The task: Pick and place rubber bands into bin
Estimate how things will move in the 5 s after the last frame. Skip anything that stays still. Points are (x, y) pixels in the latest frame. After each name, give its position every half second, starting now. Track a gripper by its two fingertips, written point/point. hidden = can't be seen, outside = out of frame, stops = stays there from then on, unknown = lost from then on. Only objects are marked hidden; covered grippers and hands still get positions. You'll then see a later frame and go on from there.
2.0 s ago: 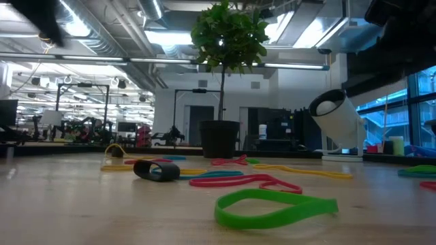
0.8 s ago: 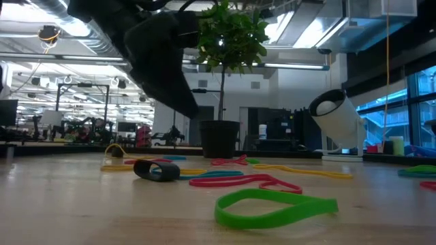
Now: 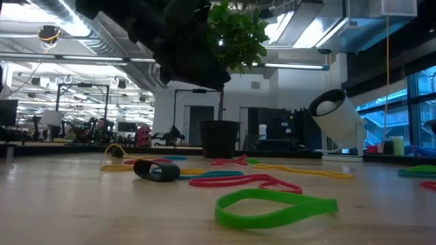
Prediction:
green rubber band: hidden hidden hidden hidden (404, 121) (283, 89) (248, 55) (251, 55) (248, 49) (246, 43) (238, 44)
robot's left gripper: (223, 87)/(228, 82) (218, 86)/(223, 80) (216, 86)/(220, 80) (216, 86)/(220, 80) (216, 85)/(221, 80) (217, 83)/(223, 78) (232, 60)/(240, 52) (237, 50)/(245, 40) (242, 43)/(249, 31) (244, 36)/(249, 28) (245, 34)/(245, 34)
robot's right gripper: outside outside outside outside (406, 123)/(405, 123) (276, 82)/(276, 82) (247, 54)/(247, 54) (252, 62)/(252, 62) (242, 48)/(242, 48) (241, 47)/(241, 47) (242, 51)/(242, 51)

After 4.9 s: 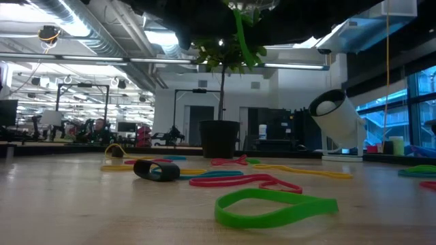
green rubber band: (244, 39) (214, 64) hidden hidden hidden hidden hidden hidden hidden hidden hidden
robot's left gripper: (247, 30)/(248, 30) (226, 62)/(226, 62) (105, 25)/(105, 25) outside outside outside (43, 60)/(47, 56) (178, 88)/(181, 85) (176, 133)/(177, 135) (155, 117)/(157, 115) (155, 117)/(159, 116)
robot's right gripper: (241, 48)/(241, 48) (252, 71)/(253, 71) (282, 113)/(283, 109) (282, 113)/(283, 109) (282, 112)/(282, 108) (281, 111)/(281, 107) (286, 117)/(286, 114) (384, 121)/(381, 120) (424, 125)/(423, 123) (396, 133)/(394, 131) (339, 75)/(337, 77)

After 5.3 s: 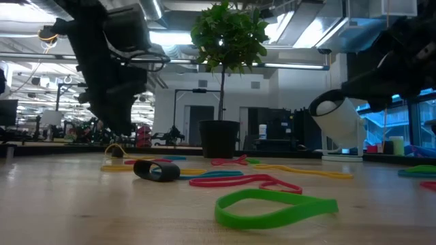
yellow rubber band: (123, 153) (123, 153) (123, 153) (125, 155) (129, 145) (120, 142) (113, 142) (118, 152) (119, 157) (119, 157) hidden
black rubber band: (117, 152) (117, 152) (117, 152) (119, 153) (127, 136) (118, 123) (113, 117) (125, 143) (129, 154) (129, 154) (134, 155)
robot's left gripper: (121, 134)/(129, 135) (109, 136)/(120, 139) (103, 146)/(113, 150) (115, 157)/(116, 158) (141, 110)/(141, 110) (125, 94)/(126, 94) (101, 116)/(104, 117) (99, 117)/(104, 118) (118, 119)/(122, 119) (103, 160)/(111, 163) (123, 125)/(123, 125)
robot's right gripper: (342, 93)/(341, 95) (342, 93)/(341, 94) (342, 92)/(340, 94) (342, 93)/(341, 94) (342, 92)/(340, 94) (338, 68)/(336, 70) stops

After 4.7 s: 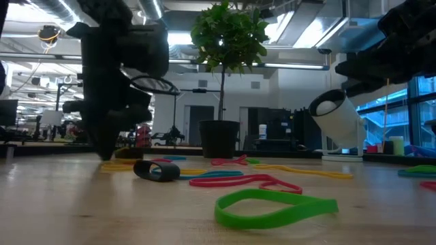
black rubber band: (129, 154) (137, 156) (145, 157) (151, 159) stops
robot's left gripper: (106, 159)/(107, 160) (130, 104)/(130, 103) (135, 44)/(135, 44) (5, 11)/(5, 11) outside outside outside outside outside outside outside

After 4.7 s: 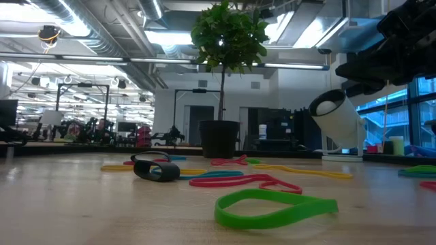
green rubber band: (424, 169) (424, 169) (424, 169) (424, 169) (424, 169) (424, 169) (424, 169) (424, 169) (424, 169) (425, 161) (404, 129)
blue rubber band: (420, 174) (420, 174) (420, 174) (420, 174) (420, 174) (420, 174) (420, 174) (420, 174) (420, 174) (420, 173) (406, 159)
robot's left gripper: outside outside (145, 91)/(149, 92) (165, 129)/(165, 129) (166, 126)/(166, 126) (161, 120)/(161, 120) (164, 119)/(164, 119) (171, 114)/(171, 114) (165, 126)/(165, 126) stops
robot's right gripper: (338, 72)/(336, 74) (338, 72)/(336, 74) (338, 72)/(336, 74) (338, 72)/(336, 74) (336, 89)/(336, 89) (402, 113)/(402, 114) (426, 117)/(426, 118) outside outside outside (396, 112)/(397, 112)

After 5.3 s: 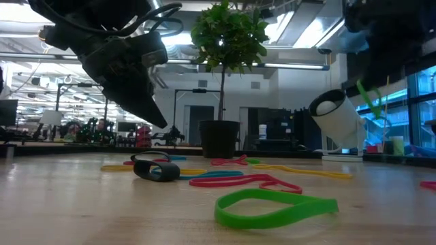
green rubber band: (371, 99) (390, 131) (410, 163) (406, 169) (398, 171) stops
blue rubber band: (386, 138) (398, 156) (411, 174) (410, 174) (404, 171) stops
robot's right gripper: (367, 92)/(367, 92) (418, 163)/(418, 163) (385, 161)/(385, 161) (381, 171)/(381, 170) (366, 166)/(369, 163) (377, 170)/(378, 167) (377, 151)/(376, 151) (383, 167)/(383, 167) (388, 184)/(388, 184) (385, 140)/(385, 140) (383, 128)/(382, 128)

